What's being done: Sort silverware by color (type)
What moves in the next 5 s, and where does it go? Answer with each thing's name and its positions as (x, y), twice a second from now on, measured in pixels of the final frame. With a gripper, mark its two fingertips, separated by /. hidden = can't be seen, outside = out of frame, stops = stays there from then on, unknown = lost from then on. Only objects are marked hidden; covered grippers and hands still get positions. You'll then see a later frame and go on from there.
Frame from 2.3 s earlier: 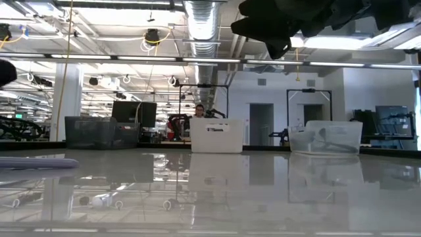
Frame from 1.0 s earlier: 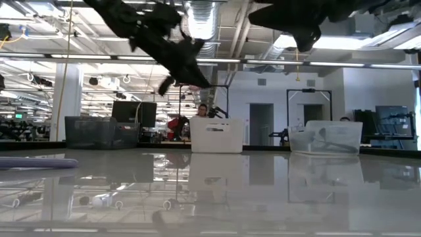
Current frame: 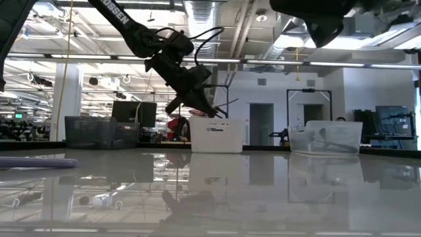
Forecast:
robot's left gripper: (210, 111)/(210, 112) (213, 109)/(210, 113) (196, 73)/(193, 74) (74, 64)/(68, 55) outside outside outside outside outside outside outside
robot's right gripper: outside/(271, 8) outside/(272, 6) outside/(272, 9) outside/(279, 14) outside/(289, 7) outside/(281, 13) outside/(278, 15) outside/(280, 14) outside/(295, 3) outside/(296, 6) outside/(297, 10)

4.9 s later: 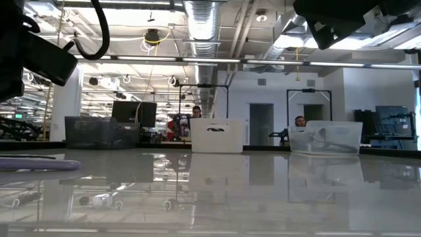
black spoon: (25, 157) (25, 157) (25, 157) (25, 157) (25, 155) (30, 137) (72, 76) (141, 35) (161, 49) (168, 60) (170, 66)
purple-handled spoon: (39, 164) (39, 164) (39, 164) (39, 164) (38, 160) (29, 168) (17, 171) stops
robot's left gripper: outside outside outside outside outside outside (111, 71)/(111, 71) (189, 7)/(189, 6) (200, 44)/(201, 43) (206, 59)/(206, 59) (202, 64)/(203, 63)
robot's right gripper: outside/(297, 10) outside/(296, 11) outside/(296, 11) outside/(296, 11) outside/(296, 11) outside/(296, 10) outside/(292, 12) outside outside (237, 53)/(228, 40) (226, 70)/(220, 60)

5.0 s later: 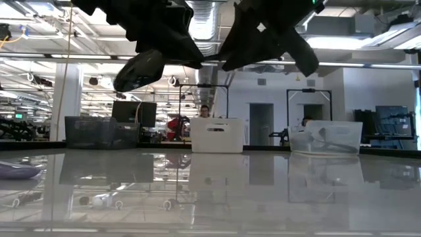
black spoon: (170, 66) (206, 82) (271, 97) (307, 104) (316, 131) (318, 138) stops
purple-handled spoon: (17, 171) (17, 171) (17, 171) (17, 171) (17, 171) (17, 171) (17, 171) (17, 171) (17, 171) (30, 168) (43, 165)
robot's left gripper: (202, 64)/(203, 63) (204, 62)/(207, 55) (154, 26)/(157, 18) (122, 55)/(124, 46) (118, 49)/(120, 40) (116, 50)/(117, 40) outside outside outside outside outside
robot's right gripper: (226, 70)/(220, 60) (256, 92)/(255, 92) (312, 85)/(312, 84) (340, 108)/(341, 108) (342, 128)/(343, 128) (328, 109)/(338, 108) (257, 24)/(257, 41) (80, 7)/(98, 34) outside outside/(4, 133) outside/(9, 179)

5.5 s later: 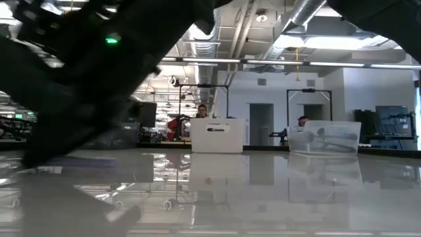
purple-handled spoon: (56, 163) (102, 108) (119, 87) (126, 89) (127, 93) (129, 73) (127, 60) (108, 46) (108, 51) (103, 49) (103, 72)
robot's left gripper: outside outside (88, 0)/outside (97, 16)/(99, 10) (102, 26)/(105, 20) (104, 56)/(110, 52) (108, 46)/(119, 34) (106, 48)/(118, 36) (110, 41)/(111, 40) (107, 37)/(107, 37) (118, 78)/(118, 78)
robot's right gripper: (47, 170)/(57, 168) (97, 110)/(102, 111) (117, 71)/(120, 73) (129, 82)/(132, 85) (121, 90)/(124, 92) (129, 70)/(132, 71) (126, 58)/(129, 60) (106, 42)/(109, 44) (109, 44)/(112, 47) (122, 47)/(133, 59) (229, 43)/(231, 58)

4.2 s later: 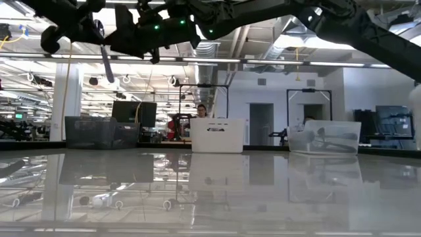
purple-handled spoon: (105, 51) (101, 48) (105, 88) (106, 121) (104, 135) stops
robot's left gripper: (108, 41)/(108, 41) (110, 39)/(110, 39) (115, 99)/(115, 99) (116, 114)/(117, 114) (115, 93)/(121, 95) (148, 25)/(148, 16) (124, 52)/(121, 42) (119, 53)/(115, 44) (113, 51)/(108, 42) (112, 62)/(108, 54) (110, 68)/(106, 60)
robot's right gripper: (106, 41)/(113, 47) (164, 58)/(172, 70) (252, 25)/(253, 38) (309, 14)/(310, 26) (338, 34)/(340, 47) outside/(290, 15) (309, 40)/(309, 41) (323, 60)/(323, 60) (332, 65)/(332, 65) (330, 64)/(330, 64) (329, 64)/(328, 67)

